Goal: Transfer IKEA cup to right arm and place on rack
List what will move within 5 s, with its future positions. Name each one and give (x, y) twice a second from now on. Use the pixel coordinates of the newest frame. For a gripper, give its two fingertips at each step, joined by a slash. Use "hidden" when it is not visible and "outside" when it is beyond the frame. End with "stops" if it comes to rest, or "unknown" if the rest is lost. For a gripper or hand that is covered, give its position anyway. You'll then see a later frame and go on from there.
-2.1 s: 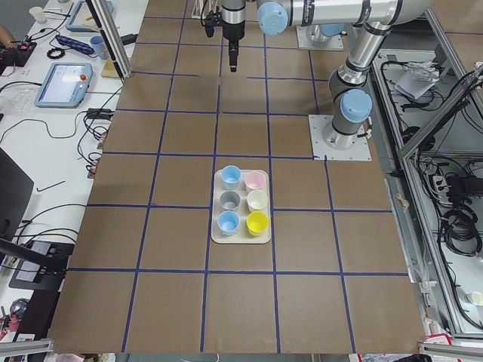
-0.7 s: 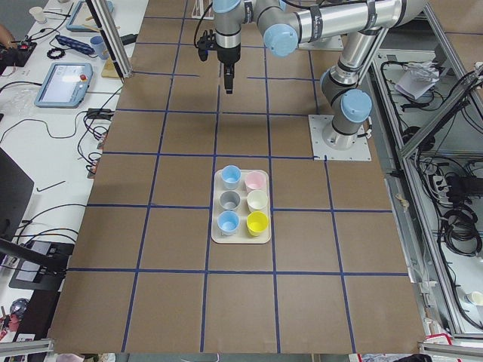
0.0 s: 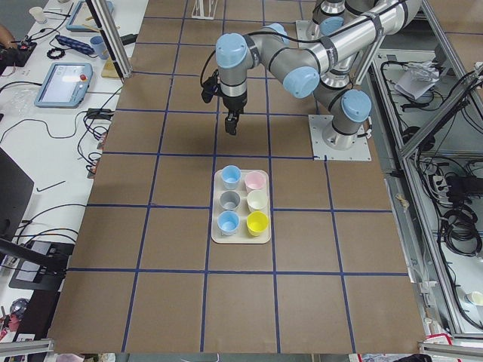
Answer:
light blue cup: (231, 177) (231, 177) (231, 177) (231, 177) (231, 177) (231, 177) (231, 177) (231, 169) (227, 135) (218, 87) (211, 55)
robot's left gripper: (234, 134)/(240, 114) (232, 163)/(242, 143) (223, 180)/(234, 161) (218, 188)/(230, 169) (217, 189)/(229, 172) (219, 191)/(231, 175) (224, 188)/(230, 180) (227, 179)/(228, 179) (224, 143)/(224, 142) (219, 92)/(219, 91) (213, 58)/(213, 58)

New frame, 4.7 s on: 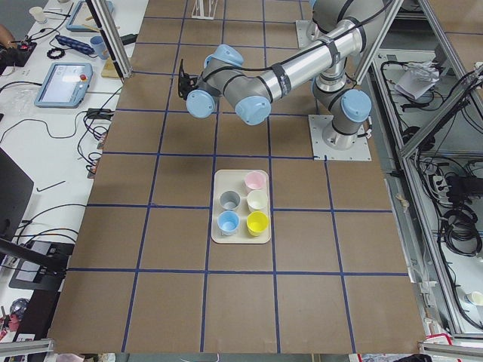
light blue cup: (214, 65) (209, 47) (204, 29) (203, 18) (206, 13) (207, 11) stops
robot's left gripper: (217, 75)/(217, 74) (207, 51)/(207, 50) (202, 36)/(202, 35) (208, 27)/(208, 27) (210, 24)/(210, 24) (211, 21)/(211, 20) stops
robot's right gripper: outside outside outside outside outside (225, 2)/(205, 1) (228, 4)/(207, 2) outside (215, 2)/(194, 1) (217, 5)/(196, 6) (219, 10)/(201, 11)

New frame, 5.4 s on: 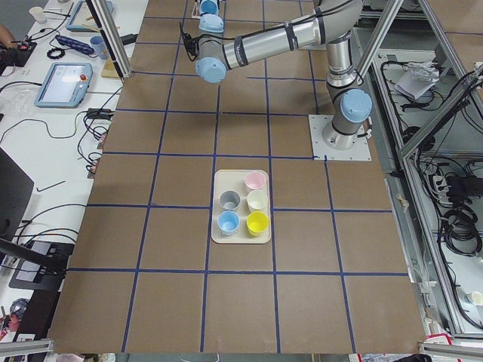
robot's left gripper: (212, 17)/(211, 16) (213, 19)/(210, 13) (215, 28)/(205, 9) (212, 30)/(200, 11) (216, 28)/(207, 4) (222, 67)/(219, 45) (213, 83)/(214, 64) (215, 78)/(217, 62) (231, 70)/(233, 55) (233, 68)/(235, 54) (229, 67)/(231, 52)
robot's right gripper: (218, 10)/(203, 11) (218, 8)/(203, 8) (219, 4)/(204, 5) (222, 9)/(208, 9) (222, 2)/(209, 1) outside outside outside outside outside outside

